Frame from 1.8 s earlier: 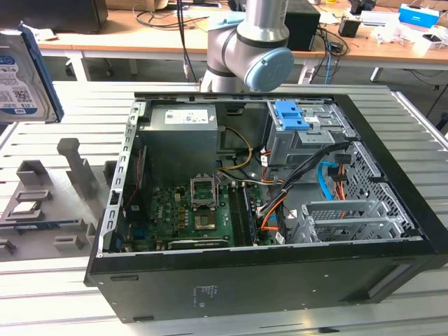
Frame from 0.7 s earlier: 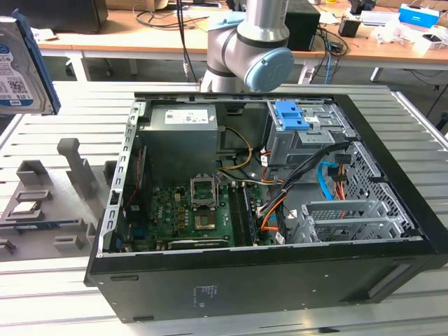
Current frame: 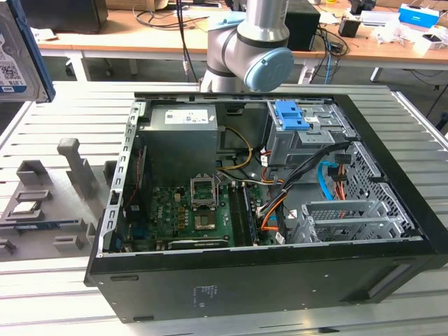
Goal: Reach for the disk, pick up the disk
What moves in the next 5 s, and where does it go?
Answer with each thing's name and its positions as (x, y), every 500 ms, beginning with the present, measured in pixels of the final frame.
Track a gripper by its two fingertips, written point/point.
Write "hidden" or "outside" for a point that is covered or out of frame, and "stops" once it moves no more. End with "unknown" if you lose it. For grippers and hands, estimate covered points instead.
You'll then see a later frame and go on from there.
hard disk in blue caddy: (6, 53) (4, 46) (2, 40) (1, 37) (2, 37) (7, 37) (14, 37) (27, 37) (39, 37) (53, 37) (66, 38)
black two-finger gripper: outside outside outside outside outside outside outside outside (7, 11)/(15, 4) (22, 11)/(30, 4) (36, 12)/(44, 5)

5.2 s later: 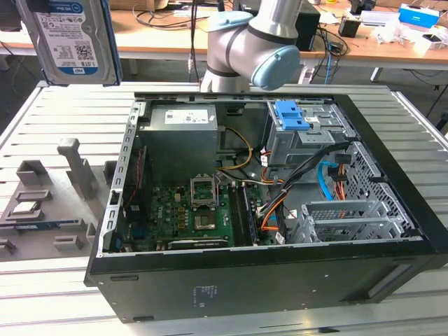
hard disk in blue caddy: (71, 38) (82, 38) (93, 38) (104, 38) (115, 38) (127, 38) (141, 38) (154, 38) (166, 39) (178, 39) (190, 39)
black two-finger gripper: (42, 12)/(49, 5) (54, 12)/(60, 5) (66, 13)/(72, 6) (78, 13)/(83, 6) (90, 14)/(95, 6) (104, 14)/(108, 7) (118, 15)/(122, 7) (133, 15)/(136, 7) (147, 16)/(149, 8) (160, 16)/(162, 8) (173, 17)/(175, 9)

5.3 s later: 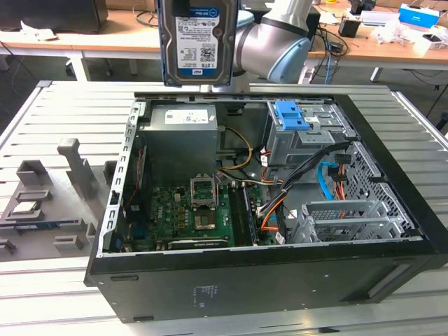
hard disk in blue caddy: (197, 39) (205, 41) (212, 43) (219, 44) (228, 46) (237, 48) (245, 50) (248, 52) (249, 54) (250, 56) (250, 58)
black two-finger gripper: (181, 17)/(182, 9) (189, 20)/(190, 12) (197, 24)/(197, 16) (204, 26)/(204, 18) (214, 29)/(213, 20) (224, 32)/(223, 23) (232, 35)/(230, 26) (235, 37)/(233, 28) (236, 39)/(234, 30) (236, 41)/(234, 32) (237, 44)/(235, 34)

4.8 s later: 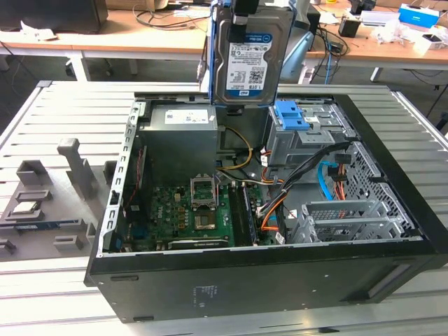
hard disk in blue caddy: (250, 57) (251, 60) (253, 64) (254, 67) (255, 70) (257, 74) (258, 77) (260, 81) (261, 85) (263, 90) (264, 95)
black two-finger gripper: (237, 43)/(234, 33) (238, 47)/(235, 37) (239, 50)/(236, 40) (240, 54)/(237, 44) (240, 57)/(238, 47) (242, 61)/(240, 50) (243, 65)/(241, 54) (244, 69)/(242, 58) (245, 74)/(243, 62) (247, 79)/(244, 67) (248, 83)/(245, 72)

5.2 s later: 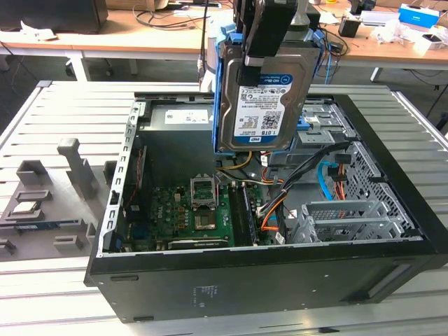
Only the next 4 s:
hard disk in blue caddy: (265, 97) (266, 101) (268, 105) (270, 111) (272, 117) (274, 122) (276, 126) (278, 132) (281, 139)
black two-finger gripper: (249, 85)/(246, 74) (250, 90)/(247, 78) (251, 95)/(249, 82) (253, 100)/(250, 88) (254, 107)/(251, 94) (256, 113)/(253, 99) (258, 118)/(254, 104) (259, 124)/(256, 110) (261, 132)/(258, 118)

